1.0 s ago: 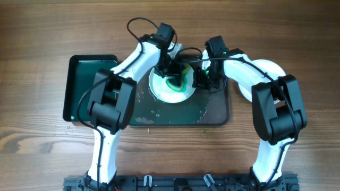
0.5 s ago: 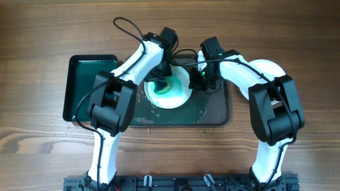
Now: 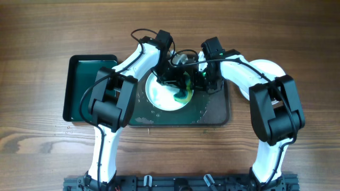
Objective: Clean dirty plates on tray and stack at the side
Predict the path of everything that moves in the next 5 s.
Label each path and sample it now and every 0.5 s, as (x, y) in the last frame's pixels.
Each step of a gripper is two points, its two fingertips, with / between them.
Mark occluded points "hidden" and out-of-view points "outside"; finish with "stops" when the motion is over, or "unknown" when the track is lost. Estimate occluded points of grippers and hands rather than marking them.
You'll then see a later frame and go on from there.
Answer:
white plate: (169, 89) (169, 86) (174, 85) (188, 75) (197, 63) (200, 54) (189, 70) (240, 67) (270, 77) (263, 82) (263, 82)
green and yellow sponge: (183, 90) (167, 84) (153, 86) (145, 73) (145, 70) (146, 70) (146, 70) (146, 70) (146, 70) (132, 74) (97, 86)
robot's left gripper: (185, 88)/(185, 88) (150, 77)/(150, 77) (156, 87)/(156, 87) (140, 68)/(140, 68) (145, 68)/(145, 68) (144, 68)/(144, 68) (144, 68)/(144, 68) (144, 68)/(144, 68) (144, 67)/(144, 67) (136, 70)/(136, 70) (94, 84)/(94, 83)
robot's right gripper: (192, 88)/(192, 88) (190, 88)/(190, 88) (191, 89)/(191, 89) (213, 73)/(213, 73) (218, 64)/(218, 64) (220, 58)/(220, 58) (208, 70)/(208, 70) (283, 77)/(283, 77) (297, 88)/(298, 88) (277, 82)/(285, 88) (244, 69)/(254, 72)

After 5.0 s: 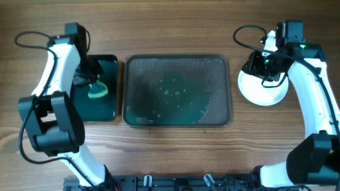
robot's left gripper: (94, 84)/(94, 83) (78, 70)/(103, 57) (76, 64)/(104, 51) (76, 64)/(104, 51) (76, 64)/(104, 51) (76, 64)/(104, 51) (76, 64)/(104, 51) (66, 61)/(97, 51) (82, 101)/(110, 98) (85, 102)/(112, 100) (86, 103)/(113, 101)
robot's right gripper: (244, 69)/(254, 72) (241, 67)/(266, 73) (257, 80)/(289, 83) (253, 63)/(288, 56) (235, 100)/(264, 92) (236, 101)/(264, 96) stops

